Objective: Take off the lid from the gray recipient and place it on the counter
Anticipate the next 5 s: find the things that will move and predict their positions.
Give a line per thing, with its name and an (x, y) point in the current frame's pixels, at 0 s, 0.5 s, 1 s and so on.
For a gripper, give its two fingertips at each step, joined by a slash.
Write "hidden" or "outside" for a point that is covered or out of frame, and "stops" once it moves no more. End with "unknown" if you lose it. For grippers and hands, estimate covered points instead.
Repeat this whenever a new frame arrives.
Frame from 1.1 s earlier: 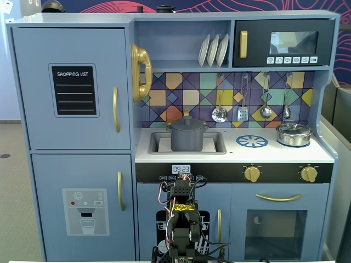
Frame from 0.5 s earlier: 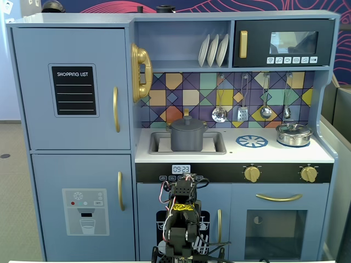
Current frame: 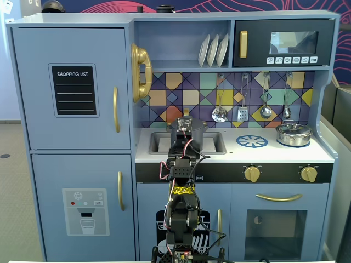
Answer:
gray pot lid: (188, 123) (188, 123) (188, 123) (188, 123) (188, 123) (188, 123) (188, 122) (198, 118) (227, 119) (242, 129) (246, 141)
black robot gripper: (182, 135)/(191, 135) (182, 125)/(196, 124) (183, 118)/(198, 118) (183, 118)/(197, 117) (184, 118)/(195, 118) (184, 118)/(192, 118) (185, 117)/(191, 117) (195, 112)/(201, 112) (225, 114)/(231, 115) (239, 124)/(245, 125) (243, 136)/(249, 137)

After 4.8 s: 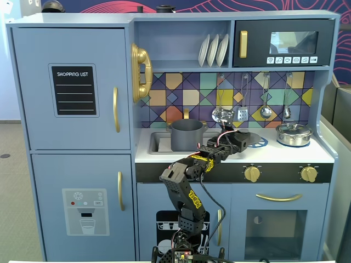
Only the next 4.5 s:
gray pot lid: (245, 138) (247, 146) (246, 150) stops
black robot gripper: (242, 133)/(248, 134) (245, 141)/(251, 142) (243, 144)/(250, 145) (240, 145)/(250, 146) (234, 139)/(245, 139) (227, 132)/(239, 131) (212, 137)/(224, 135) (194, 164)/(202, 163) (184, 182)/(188, 182) (183, 185)/(186, 185)

